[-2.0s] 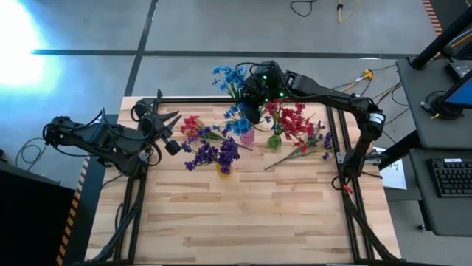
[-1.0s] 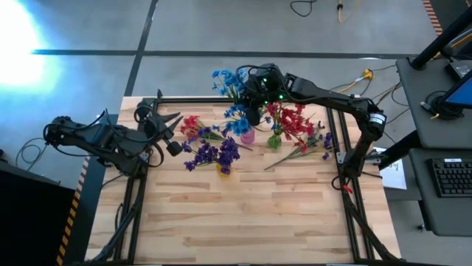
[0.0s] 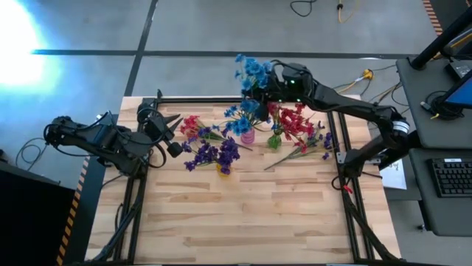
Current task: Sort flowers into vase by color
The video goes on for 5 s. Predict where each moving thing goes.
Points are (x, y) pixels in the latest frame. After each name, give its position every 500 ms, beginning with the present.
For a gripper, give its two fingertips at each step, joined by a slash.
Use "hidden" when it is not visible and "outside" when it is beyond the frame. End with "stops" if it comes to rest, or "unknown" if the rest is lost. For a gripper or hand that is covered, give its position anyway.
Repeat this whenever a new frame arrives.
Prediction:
large blue flower bunch: (253, 75) (256, 76) (257, 76) (253, 77) (247, 79) (241, 81) (238, 81) (237, 81) (236, 81) (261, 66) (288, 55)
robot's left gripper: (181, 115)/(182, 117) (181, 115)/(183, 117) (181, 116)/(183, 117) (184, 117)/(185, 119) (181, 114)/(183, 116) (181, 114)/(183, 116) (181, 115)/(183, 116) (181, 115)/(183, 117) (181, 115)/(183, 117) (180, 104)/(182, 106) (184, 141)/(185, 143)
robot's right gripper: (242, 92)/(242, 91) (245, 89)/(245, 88) (245, 90)/(245, 90) (245, 90)/(245, 90) (238, 90)/(239, 90) (237, 97)/(237, 96) (237, 104)/(237, 104) (238, 105)/(238, 104) (238, 104)/(238, 104) (243, 76)/(243, 75) (261, 79)/(261, 78)

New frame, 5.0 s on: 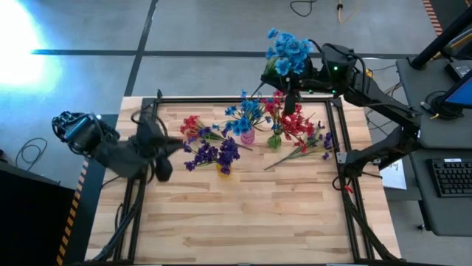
large blue flower bunch: (288, 55) (296, 50) (305, 55) (304, 59) (271, 57) (241, 65) (236, 71) (237, 75) (236, 79) (244, 70) (257, 61)
robot's left gripper: (184, 141)/(185, 143) (190, 175)/(190, 178) (195, 190)/(196, 193) (195, 181)/(195, 184) (191, 177)/(191, 180) (181, 156)/(181, 158) (180, 151)/(180, 154) stops
robot's right gripper: (261, 79)/(261, 78) (267, 75)/(267, 75) (278, 80)/(278, 79) (280, 76)/(280, 75) (251, 73)/(251, 72) (232, 81)/(232, 81) (237, 90)/(238, 90) (239, 96)/(239, 95) (238, 100)/(239, 99) (237, 88)/(237, 88) (248, 86)/(248, 85)

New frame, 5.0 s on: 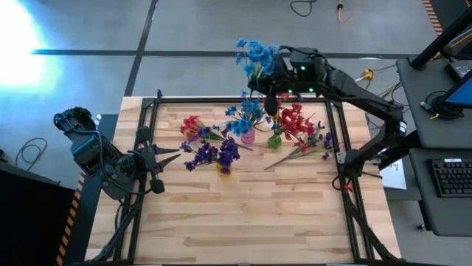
large blue flower bunch: (257, 61) (279, 56) (288, 55) (287, 58) (283, 61) (278, 65) (277, 64) (277, 61) (281, 58) (301, 46) (303, 50)
robot's left gripper: (180, 151)/(180, 153) (179, 148)/(180, 150) (182, 139)/(183, 142) (176, 105)/(177, 107) (187, 94)/(187, 97) (198, 96)/(198, 98) (195, 92)/(195, 95) (202, 91)/(201, 92) (209, 99)/(209, 99) (214, 104)/(214, 104) (218, 119)/(218, 119)
robot's right gripper: (248, 86)/(248, 85) (260, 83)/(260, 82) (264, 80)/(264, 80) (270, 75)/(270, 75) (271, 72)/(271, 72) (265, 83)/(265, 82) (262, 73)/(262, 73) (261, 74)/(261, 73) (260, 71)/(261, 71) (278, 56)/(279, 55) (279, 60)/(279, 60)

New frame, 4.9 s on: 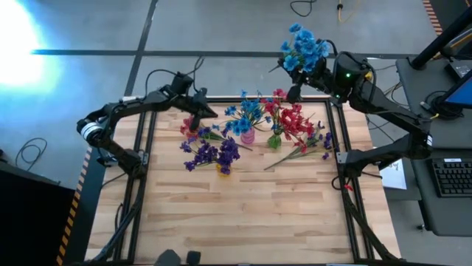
robot's left gripper: (217, 116)/(217, 116) (223, 119)/(223, 119) (226, 121)/(226, 121) (225, 122)/(225, 122) (230, 120)/(230, 125) (234, 119)/(234, 130) (235, 119)/(235, 130) (235, 117)/(236, 132) (240, 119)/(240, 133) (241, 122)/(241, 135) (242, 123)/(243, 138)

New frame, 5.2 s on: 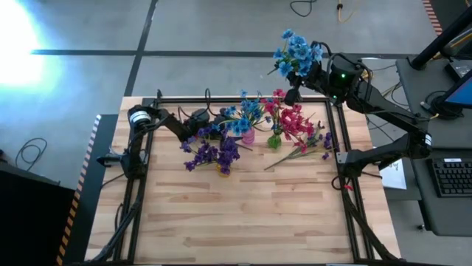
large blue flower bunch: (296, 56) (296, 56) (296, 56) (296, 56) (296, 56) (296, 56) (296, 56) (296, 57) (296, 57) (299, 54) (277, 49)
robot's right gripper: (275, 64)/(276, 64) (275, 65)/(276, 64) (275, 65)/(276, 64) (275, 65)/(276, 64) (275, 65)/(276, 64) (275, 64)/(276, 64) (275, 64)/(276, 64) (275, 64)/(276, 64) (275, 64)/(276, 64) (275, 64)/(276, 63) (260, 55)/(261, 54)

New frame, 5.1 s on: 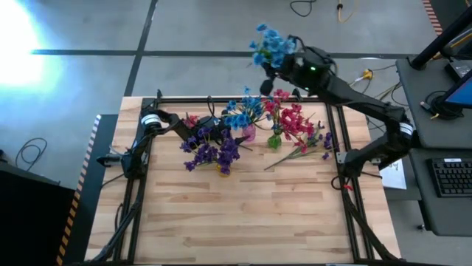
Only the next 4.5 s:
large blue flower bunch: (271, 48) (254, 55) (247, 63) (243, 70) (237, 79) (235, 83) stops
robot's right gripper: (255, 55)/(255, 55) (241, 71)/(241, 70) (240, 85)/(240, 84) (238, 98)/(238, 97) (239, 101)/(239, 101) (239, 102)/(239, 102) (239, 103)/(239, 103) (239, 105)/(239, 105) stops

